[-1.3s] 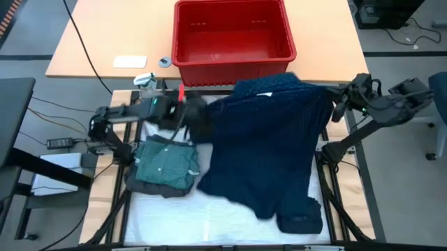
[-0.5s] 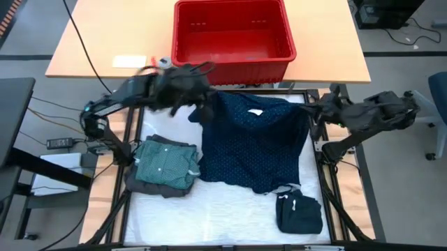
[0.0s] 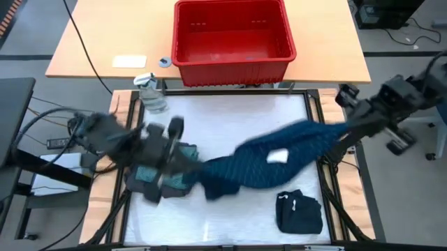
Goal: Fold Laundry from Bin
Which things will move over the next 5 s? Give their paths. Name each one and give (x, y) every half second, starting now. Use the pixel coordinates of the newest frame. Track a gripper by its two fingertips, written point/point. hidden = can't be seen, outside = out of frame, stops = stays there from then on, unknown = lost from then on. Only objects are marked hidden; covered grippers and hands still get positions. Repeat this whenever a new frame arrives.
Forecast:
navy polka-dot shirt: (267, 159) (255, 176) (243, 192) (235, 205) (240, 201) (244, 198) (248, 191) (248, 172) (248, 153) (246, 146) (243, 143)
robot's left gripper: (208, 161)/(208, 161) (202, 214)/(202, 214) (195, 231)/(195, 231) (202, 217)/(202, 217) (211, 201)/(211, 201) (215, 182)/(215, 182) (231, 232)/(231, 232) (221, 238)/(221, 238) (209, 125)/(209, 125) (205, 96)/(205, 96) (198, 86)/(203, 90)
robot's right gripper: (337, 131)/(337, 131) (323, 181)/(323, 180) (293, 209)/(293, 208) (270, 149)/(270, 149) (284, 124)/(284, 124) (295, 131)/(295, 131) (313, 168)/(313, 167) (337, 166)/(337, 166) (309, 105)/(309, 105) (287, 100)/(287, 100) (274, 96)/(279, 94)

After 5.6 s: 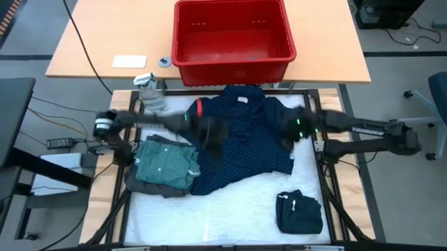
navy polka-dot shirt: (240, 138) (240, 138) (241, 140) (246, 146) (248, 159) (247, 178) (245, 182) stops
robot's left gripper: (219, 139)/(222, 148) (219, 183)/(222, 193) (218, 180)/(219, 184) (222, 179)/(222, 179) (213, 209)/(213, 210) (210, 231)/(210, 234) (207, 199)/(208, 204) (203, 161)/(204, 166) (210, 152)/(212, 155) (208, 135)/(213, 140) (202, 132)/(207, 136)
robot's right gripper: (274, 144)/(277, 139) (288, 173)/(290, 168) (288, 177)/(288, 176) (302, 170)/(302, 170) (310, 189)/(310, 189) (306, 220)/(306, 217) (281, 198)/(281, 195) (254, 160)/(255, 157) (257, 159)/(259, 158) (266, 141)/(270, 138) (269, 140)/(275, 137)

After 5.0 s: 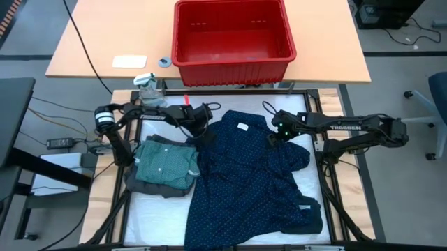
navy polka-dot shirt: (244, 182) (244, 182) (244, 182) (244, 182) (243, 182) (243, 182) (242, 181) (242, 181) (243, 179) (244, 169) (248, 163)
robot's left gripper: (202, 132)/(207, 136) (205, 137)/(205, 138) (204, 134)/(204, 134) (204, 132)/(204, 132) (201, 124)/(201, 124) (196, 127)/(196, 127) (195, 121)/(195, 121) (199, 123)/(199, 123) (197, 124)/(197, 124) (196, 120)/(196, 120) (194, 102)/(194, 102)
robot's right gripper: (269, 140)/(275, 137) (269, 139)/(275, 137) (270, 142)/(275, 138) (270, 142)/(274, 137) (275, 147)/(279, 143) (277, 140)/(277, 140) (276, 134)/(277, 134) (266, 136)/(270, 133) (267, 136)/(272, 132) (276, 127)/(276, 127) (302, 95)/(302, 95)

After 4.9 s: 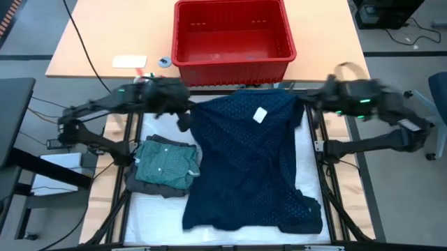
navy polka-dot shirt: (245, 162) (259, 170) (272, 178) (277, 182) (273, 182) stops
robot's left gripper: (196, 106)/(196, 106) (185, 147)/(185, 147) (190, 208)/(190, 208) (164, 216)/(163, 217) (196, 127)/(196, 127) (212, 118)/(217, 125) (245, 139)/(248, 148) (265, 143)/(268, 152) (265, 135)/(268, 141) (263, 145)/(263, 151) (263, 134)/(262, 140)
robot's right gripper: (293, 98)/(293, 98) (364, 112)/(364, 112) (393, 128)/(393, 128) (421, 122)/(421, 122) (291, 118)/(291, 118) (290, 107)/(290, 107) (298, 111)/(298, 111) (300, 119)/(300, 119) (298, 122)/(298, 122) (300, 123)/(300, 123) (297, 115)/(297, 115)

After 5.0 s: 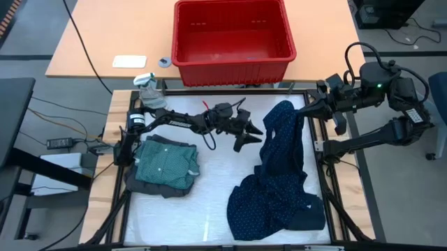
navy polka-dot shirt: (270, 181) (270, 180) (270, 180) (269, 176) (260, 168) (257, 179) (269, 185) (246, 160) (242, 145) stops
robot's left gripper: (263, 134)/(262, 140) (268, 133)/(267, 140) (271, 141)/(271, 143) (258, 129)/(258, 129) (223, 129)/(223, 129) (214, 189)/(214, 189) (202, 202)/(202, 202) (198, 119)/(198, 119) (198, 88)/(199, 89) (189, 83)/(193, 86) (221, 121)/(224, 126)
robot's right gripper: (297, 115)/(297, 115) (294, 111)/(294, 111) (293, 109)/(293, 109) (305, 108)/(305, 108) (305, 104)/(305, 104) (319, 132)/(319, 132) (341, 139)/(341, 139) (293, 110)/(293, 110) (269, 96)/(269, 96) (266, 91)/(273, 88) (272, 142)/(276, 138)

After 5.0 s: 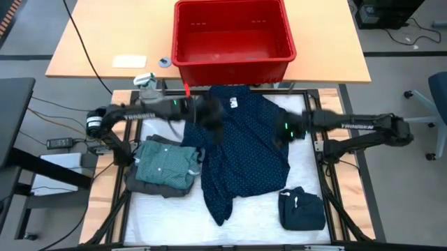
navy polka-dot shirt: (240, 145) (240, 145) (240, 145) (240, 145) (241, 145) (244, 150) (250, 170) (253, 183) (254, 186) stops
folded dark drawstring shorts: (302, 210) (302, 210) (309, 222) stops
robot's left gripper: (221, 121)/(224, 126) (223, 170)/(226, 175) (219, 181)/(221, 187) (216, 193)/(218, 202) (214, 200)/(215, 214) (218, 210)/(218, 210) (215, 206)/(215, 206) (207, 238)/(207, 240) (208, 220)/(211, 226) (217, 205)/(225, 208) (207, 187)/(215, 188)
robot's right gripper: (272, 142)/(276, 138) (287, 189)/(289, 186) (296, 208)/(297, 206) (279, 200)/(280, 194) (270, 188)/(270, 180) (286, 194)/(286, 194) (303, 194)/(303, 194) (305, 228)/(303, 225) (297, 194)/(299, 188) (298, 188)/(303, 183) (291, 190)/(296, 185)

